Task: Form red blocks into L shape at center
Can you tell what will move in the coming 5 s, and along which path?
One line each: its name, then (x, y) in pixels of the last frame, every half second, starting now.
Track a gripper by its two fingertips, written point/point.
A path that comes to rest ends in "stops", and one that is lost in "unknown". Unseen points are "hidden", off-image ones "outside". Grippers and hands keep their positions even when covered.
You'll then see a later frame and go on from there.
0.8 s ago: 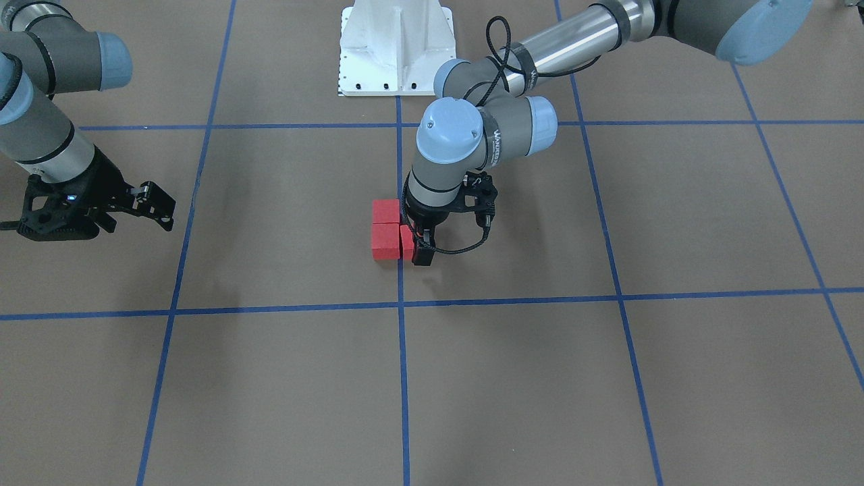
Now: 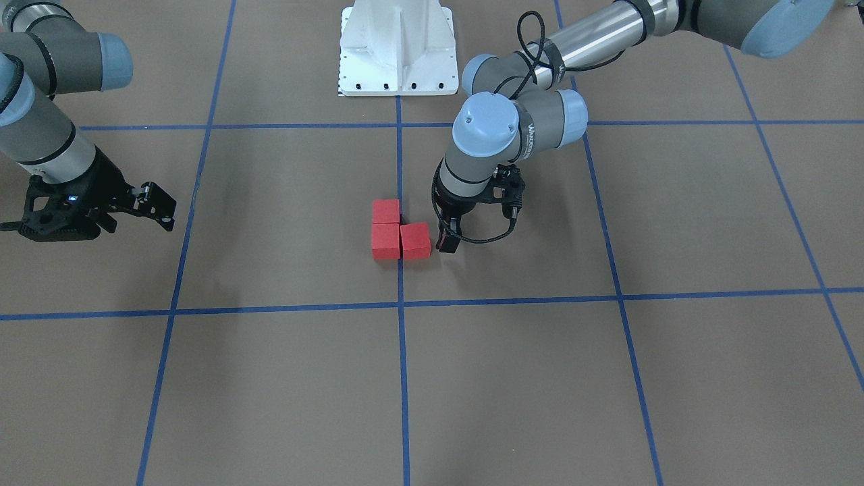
robot's left gripper: (442, 207)/(441, 248) (441, 205)/(440, 246) (436, 204)/(433, 244) (436, 204)/(434, 244) (452, 197)/(448, 237) (528, 161)/(510, 193) (642, 134)/(609, 151) (762, 137)/(720, 144) (850, 152)/(805, 151) outside/(820, 152) outside/(821, 156)
robot's right gripper: (170, 227)/(118, 228) (170, 227)/(118, 228) (170, 227)/(118, 228) (170, 227)/(117, 228) (169, 227)/(117, 228) (160, 230)/(107, 231) (130, 235)/(75, 235) (51, 227)/outside outside outside outside

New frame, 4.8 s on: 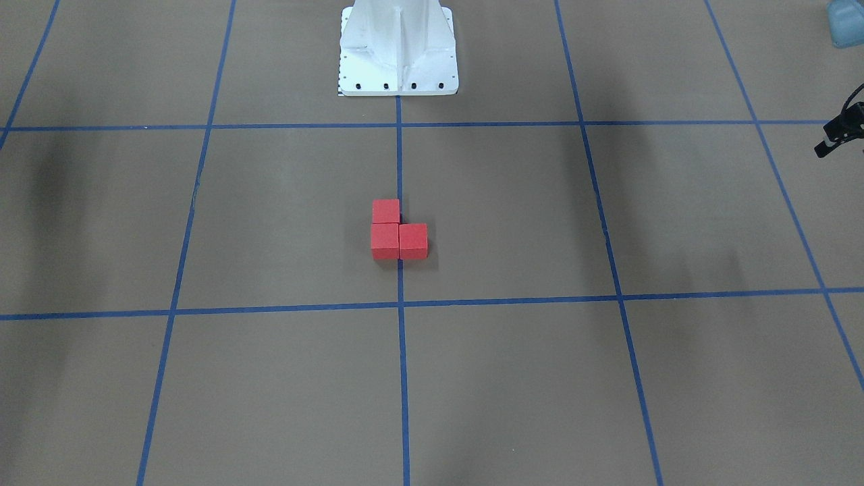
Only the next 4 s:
robot's left gripper: outside/(821, 154) outside/(830, 157) outside/(837, 156) stops

